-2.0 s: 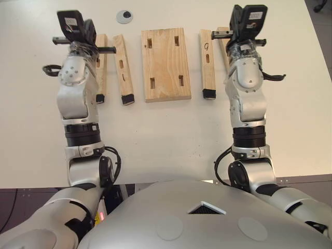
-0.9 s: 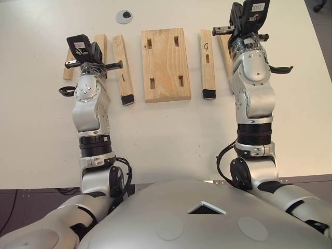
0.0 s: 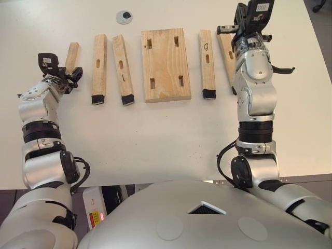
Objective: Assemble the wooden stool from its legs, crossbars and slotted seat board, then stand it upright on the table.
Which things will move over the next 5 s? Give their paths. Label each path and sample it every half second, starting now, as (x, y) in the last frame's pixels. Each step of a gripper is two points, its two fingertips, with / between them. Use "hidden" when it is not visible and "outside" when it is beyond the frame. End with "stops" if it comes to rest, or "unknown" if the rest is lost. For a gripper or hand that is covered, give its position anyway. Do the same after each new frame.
long wooden crossbar: (71, 61) (72, 63) (73, 66) (80, 63) (111, 43) (142, 23) (157, 16) (162, 17) (229, 21) (254, 32) (258, 33)
left gripper: (61, 70)/(80, 68) (62, 73)/(79, 72) (63, 76)/(78, 75) (70, 74)/(83, 74) (99, 53)/(111, 56) (128, 32)/(140, 39) (142, 26)/(154, 35) (143, 24)/(156, 35) (122, 17)/(139, 25) (114, 13)/(131, 19) (114, 11)/(131, 18)
right gripper: (239, 4)/(245, 5) (235, 4)/(242, 5) (231, 4)/(238, 5) (224, 4)/(231, 4) (201, 2)/(212, 3) (179, 1)/(192, 1) (172, 0)/(182, 0) (174, 0)/(181, 0) (244, 1)/(250, 0) (269, 14)/(274, 13) (272, 16)/(278, 14)

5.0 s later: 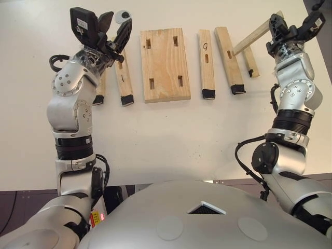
long wooden crossbar: (258, 33) (250, 36) (246, 34) (244, 37) (243, 40) (243, 40) (244, 40) hidden hidden (230, 2) (224, 5)
wooden leg with black tip: (229, 60) (229, 61) (231, 59) (232, 61) (233, 62) (233, 61) (230, 49) (219, 11) (221, 19) (219, 27) (198, 29)
left gripper: (114, 11)/(131, 18) (115, 15)/(132, 21) (117, 14)/(135, 20) (114, 16)/(131, 22) (111, 18)/(129, 23) (111, 20)/(129, 24) (114, 16)/(132, 20) (128, 0)/(147, 0) (130, 0)/(150, 0) (135, 0)/(155, 0) (133, 0)/(150, 0)
right gripper: (272, 16)/(278, 14) (264, 19)/(269, 18) (252, 16)/(264, 18) (240, 44)/(252, 44) (232, 64)/(246, 61) (231, 69)/(246, 65) (226, 59)/(242, 53) (213, 16)/(228, 6) (220, 36)/(230, 19) (223, 55)/(230, 31) (214, 61)/(221, 39)

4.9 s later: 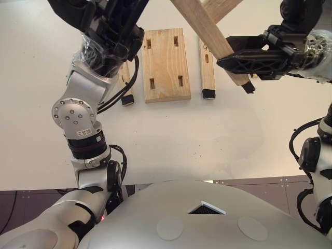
long wooden crossbar: (224, 5) hidden (136, 11) (151, 13) (165, 14) (177, 19) (175, 31) (172, 33) (172, 32) (169, 31) (174, 33)
wooden leg with black tip: (209, 34) (158, 9) (119, 36) (127, 36) (136, 35) (141, 37) (137, 46) (134, 43) (134, 42) (131, 42) (136, 39)
slotted wooden seat board: (166, 65) (166, 65) (166, 65) (171, 61) (176, 57) (180, 55) (176, 56) stops
wooden leg marked 9: (208, 64) (208, 64) (208, 64) (210, 64) (213, 63) (216, 62) stops
left gripper: (145, 0)/(163, 0) (86, 0)/(99, 0) (83, 0)/(93, 0) (99, 5)/(108, 11) (114, 9)/(123, 22) (126, 16)/(134, 34) (123, 26)/(132, 47) (120, 22)/(130, 44) (121, 21)/(130, 43) (118, 21)/(127, 43) (126, 17)/(134, 38)
right gripper: (217, 63)/(225, 39) (205, 54)/(206, 40) (196, 63)/(201, 50) (197, 66)/(204, 55) (198, 70)/(206, 59) (198, 75)/(208, 64) (195, 81)/(205, 73) (194, 83)/(204, 75) (194, 83)/(204, 75) (193, 83)/(203, 76) (191, 84)/(201, 77)

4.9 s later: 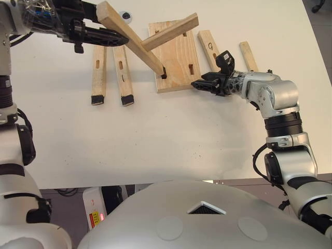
long wooden crossbar: (170, 32) (188, 38) (183, 38) (177, 39) (174, 43) (173, 49) (170, 52) (168, 50) stops
wooden leg with black tip: (132, 40) (154, 34) (147, 34) (140, 35) (135, 38) (135, 44) (133, 47) (129, 45) stops
slotted wooden seat board: (174, 56) (174, 56) (171, 56) (169, 57) (167, 57) stops
left gripper: (120, 18)/(129, 40) (149, 10)/(157, 30) (142, 11)/(150, 31) (135, 11)/(143, 32) (131, 15)/(139, 37) (131, 23)/(138, 47) (132, 45)/(139, 66) (126, 71)/(136, 84) (107, 72)/(125, 79) (106, 76)/(124, 81) (110, 80)/(126, 84)
right gripper: (191, 84)/(201, 77) (190, 84)/(200, 77) (188, 86)/(197, 79) (185, 88)/(194, 81) (183, 90)/(192, 82) (183, 91)/(192, 84) (182, 93)/(191, 85) (186, 83)/(195, 76) (201, 58)/(210, 54) (209, 43)/(216, 40) (215, 30)/(221, 28)

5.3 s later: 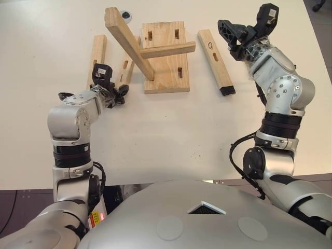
long wooden crossbar: (168, 50) (168, 50) (168, 50) (168, 50) (168, 50) (168, 50) (168, 50) (166, 50) (163, 50) (161, 50) (160, 50)
wooden leg with black tip: (129, 45) (129, 45) (129, 45) (129, 45) (129, 45) (129, 45) (129, 45) (127, 44) (125, 44) (122, 44) (121, 45)
wooden leg marked 1: (126, 70) hidden hidden hidden hidden (184, 2) (200, 24) (203, 30) (202, 31) (201, 31) (199, 33)
left gripper: (113, 83)/(127, 87) outside outside outside (137, 0)/(153, 0) outside outside outside outside outside outside
right gripper: (218, 23)/(224, 20) outside outside outside outside outside (214, 0)/(218, 0) (209, 9)/(211, 4) (202, 21)/(204, 8) (196, 31)/(196, 13) (193, 35)/(193, 16)

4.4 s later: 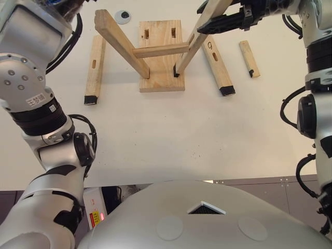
long wooden crossbar: (161, 50) (160, 50) (158, 50) (155, 50) (146, 50) (140, 49) (140, 49) (131, 49) (128, 44) (133, 38) (137, 32)
wooden leg with black tip: (122, 44) (121, 44) (119, 45) (116, 45) (107, 42) (102, 40) (101, 39) (101, 34) (134, 24) (125, 26) (116, 29)
slotted wooden seat board: (161, 56) (160, 56) (159, 57) (157, 57) (152, 55) (149, 54) (149, 55) (148, 61) (166, 85) (163, 87) (160, 89)
wooden leg marked 9: (216, 62) (216, 62) (216, 62) (216, 62) (216, 62) (216, 62) (216, 62) (218, 63) (224, 64) stops
wooden leg marked 1: (201, 31) (199, 33) (197, 34) (193, 36) (182, 37) (175, 37) (175, 39) (155, 46) (117, 57) (136, 44) (156, 31)
left gripper: outside outside outside (159, 36)/(166, 41) (147, 13)/(158, 15) outside (27, 2)/(35, 2) (72, 10)/(79, 12) (104, 12)/(109, 16) (112, 35)/(117, 39) (120, 58)/(124, 62)
right gripper: (197, 31)/(197, 12) (193, 34)/(193, 15) (190, 38)/(190, 18) (182, 38)/(184, 19) (160, 22)/(168, 10) outside (206, 3)/(213, 2) (167, 20)/(171, 17) (132, 52)/(134, 46) (150, 64)/(152, 58) (168, 76)/(170, 71)

